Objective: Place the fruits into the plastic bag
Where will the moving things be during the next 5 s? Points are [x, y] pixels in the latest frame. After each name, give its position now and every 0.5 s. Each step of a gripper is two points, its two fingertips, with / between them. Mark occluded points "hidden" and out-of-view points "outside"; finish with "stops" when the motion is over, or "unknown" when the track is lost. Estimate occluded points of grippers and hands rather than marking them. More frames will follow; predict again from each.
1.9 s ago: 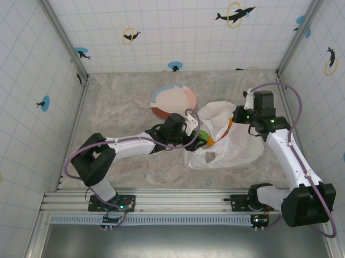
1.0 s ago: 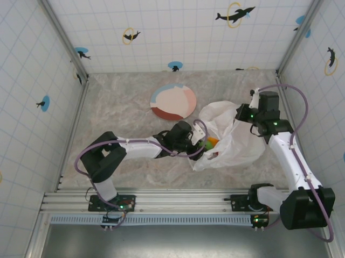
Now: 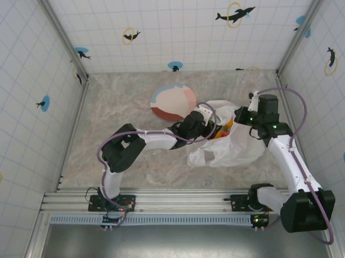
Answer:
white plastic bag: [226, 136] [226, 135] [226, 135] [224, 135] [223, 134] [222, 134] [222, 133] [222, 129] [222, 124] [215, 119] [212, 119]
green round fruit: [211, 126] [217, 125] [213, 125] hidden hidden hidden hidden hidden [212, 115] hidden hidden
orange fruit: [216, 134] [215, 134] [216, 134] [216, 134] [215, 134] [215, 134] [215, 133] [216, 126] [216, 119] hidden hidden
yellow-orange fruit: [229, 123] [229, 123] [229, 123] [229, 123] [229, 123] [229, 123] [228, 122] [227, 121] [225, 120] [219, 120] [218, 119]
robot's left gripper: [212, 122]/[221, 127] [216, 120]/[228, 126] [210, 120]/[224, 127] [195, 126]/[209, 135] [181, 127]/[194, 136] [173, 131]/[186, 135] [183, 143]/[187, 144] [196, 132]/[196, 132] [211, 113]/[211, 113] [203, 101]/[203, 101] [201, 98]/[201, 98]
robot's right gripper: [235, 111]/[235, 111] [234, 112]/[235, 112] [235, 112]/[235, 112] [237, 112]/[238, 112] [238, 113]/[238, 113] [237, 113]/[238, 113] [238, 113]/[238, 113] [239, 113]/[239, 113] [250, 101]/[250, 101] [241, 105]/[241, 105] [237, 100]/[237, 100]

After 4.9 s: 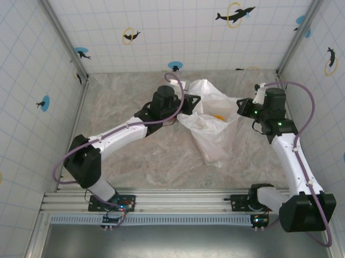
robot's left gripper: [200, 99]/[200, 99] [201, 96]/[201, 96] [197, 104]/[200, 104] [185, 98]/[198, 101] [170, 94]/[186, 98] [142, 96]/[159, 95] [113, 116]/[130, 109] [101, 131]/[119, 126] [99, 141]/[117, 136] [100, 135]/[118, 132] [103, 135]/[121, 132]
robot's right gripper: [237, 102]/[237, 102] [237, 99]/[237, 99] [235, 106]/[237, 106] [235, 95]/[246, 98] [238, 86]/[252, 90] [252, 87]/[272, 94] [253, 114]/[271, 124] [244, 130]/[263, 137] [242, 132]/[261, 137] [243, 135]/[262, 140] [247, 129]/[266, 135]

